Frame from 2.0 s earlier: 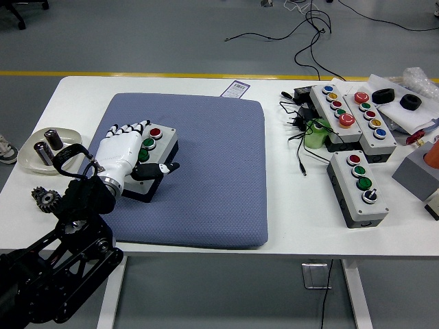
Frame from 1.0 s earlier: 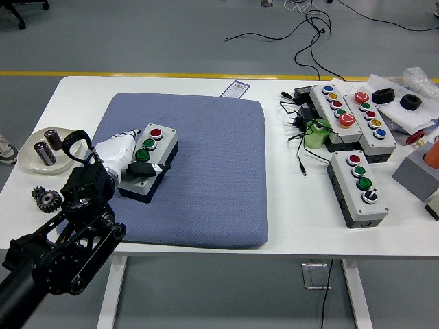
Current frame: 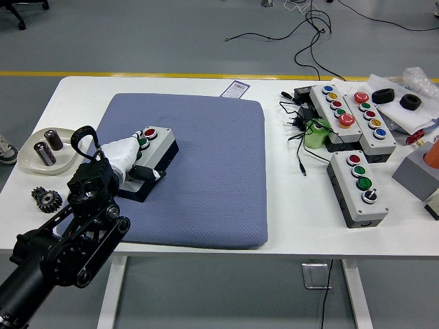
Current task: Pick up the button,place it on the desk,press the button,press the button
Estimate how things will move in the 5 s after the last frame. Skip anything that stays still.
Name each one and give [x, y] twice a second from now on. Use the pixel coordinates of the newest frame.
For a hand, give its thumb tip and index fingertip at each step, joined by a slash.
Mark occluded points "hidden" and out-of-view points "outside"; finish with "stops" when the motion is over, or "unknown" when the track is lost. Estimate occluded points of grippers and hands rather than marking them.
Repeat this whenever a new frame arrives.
grey control box with red and green buttons: [147, 163] [145, 162] [147, 147] [179, 158] [191, 176] [179, 177] [172, 179] stops
white and black robot hand: [165, 173]/[141, 133] [161, 172]/[137, 132] [160, 162]/[143, 117] [185, 179]/[194, 129] [191, 199]/[215, 152] [179, 198]/[203, 154] [178, 196]/[197, 151] [184, 171]/[192, 119] [191, 127]/[179, 94] [185, 156]/[178, 150] [185, 168]/[179, 163]

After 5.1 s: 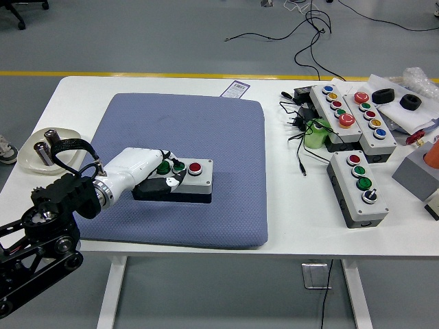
white and black robot hand: [185, 171]/[179, 165] [190, 167]/[184, 159] [201, 178]/[193, 167] [191, 138]/[186, 125] [132, 79]/[129, 68] [95, 63]/[98, 58] [92, 68]/[103, 70] [93, 70]/[104, 72] [88, 67]/[98, 69] stops

